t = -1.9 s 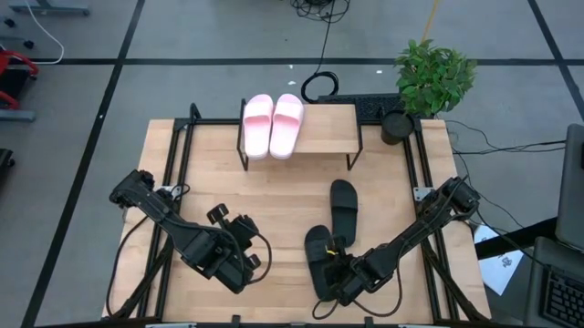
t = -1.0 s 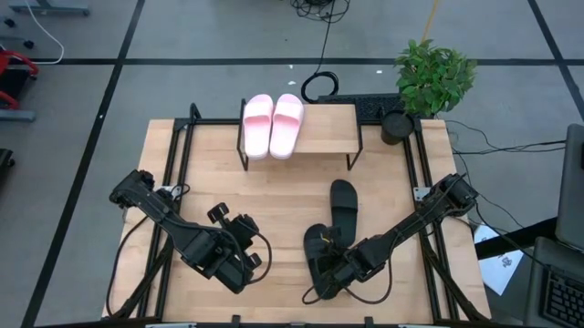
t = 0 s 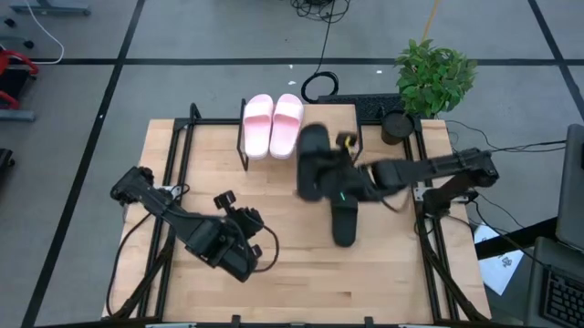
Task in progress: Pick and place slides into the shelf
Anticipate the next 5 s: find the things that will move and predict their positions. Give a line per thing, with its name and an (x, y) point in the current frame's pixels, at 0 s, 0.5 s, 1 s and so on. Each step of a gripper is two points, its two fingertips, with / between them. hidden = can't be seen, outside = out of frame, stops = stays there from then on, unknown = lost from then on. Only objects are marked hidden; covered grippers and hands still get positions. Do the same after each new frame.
black slide sandal: (312, 163) (318, 134) (316, 128) stops
robot's left gripper: (253, 214)/(254, 217) (228, 188)/(230, 191) (223, 183)/(224, 185) (223, 178)/(225, 181) stops
robot's right gripper: (320, 147)/(320, 147) (322, 115)/(322, 115) (321, 115)/(321, 115) (315, 117)/(315, 117) (313, 116)/(313, 116) (312, 118)/(313, 115) (314, 119)/(316, 112) (316, 115)/(317, 108) (314, 116)/(315, 109) (313, 118)/(314, 111) (313, 122)/(314, 111)

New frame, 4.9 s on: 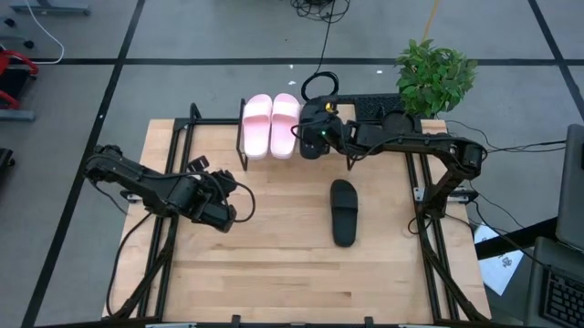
black slide sandal: (344, 212) (344, 212) (344, 212) (344, 212) (344, 212) (343, 212) (343, 211) (333, 204) (336, 163) (340, 126) (340, 126)
robot's right gripper: (312, 122)/(313, 112) (309, 130)/(311, 117) (335, 201)/(333, 186) (348, 227)/(345, 214) (348, 213)/(346, 201) (347, 206)/(346, 198) (345, 203)/(345, 202) (335, 193)/(335, 193) (340, 138)/(340, 138) (346, 111)/(346, 111) (344, 117)/(344, 117)

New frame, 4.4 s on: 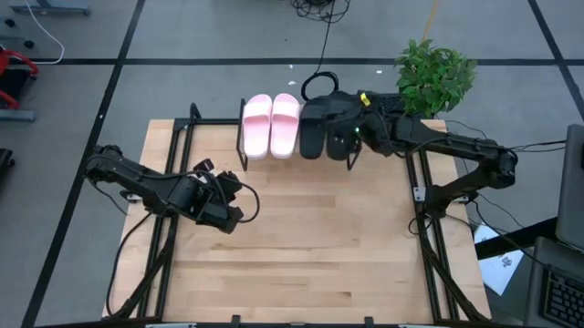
robot's right gripper: (345, 112)/(345, 112) (344, 116)/(344, 116) (344, 114)/(344, 114) (343, 114)/(343, 114) (340, 114)/(340, 114) (335, 115)/(335, 115) (334, 116)/(334, 116) (335, 116)/(335, 115) (334, 117)/(335, 114) (334, 119)/(336, 111) (329, 127)/(331, 115)

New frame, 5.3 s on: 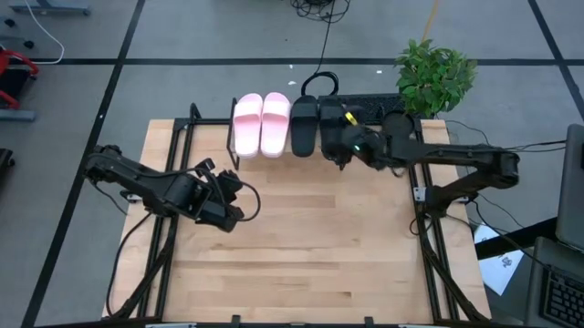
robot's left gripper: (235, 183)/(237, 185) (241, 199)/(242, 202) (233, 233)/(233, 236) (252, 239)/(252, 242) (242, 219)/(241, 222) (232, 205)/(231, 208) (233, 201)/(233, 204) (236, 197)/(236, 200) (236, 185)/(236, 187) stops
robot's right gripper: (329, 130)/(331, 117) (356, 148)/(364, 135) (391, 164)/(402, 148) (352, 185)/(354, 169) (360, 177)/(363, 165) (380, 167)/(384, 156) (384, 170)/(388, 160) (373, 169)/(379, 160) (372, 167)/(380, 158) (374, 160)/(381, 152) (375, 158)/(382, 150)

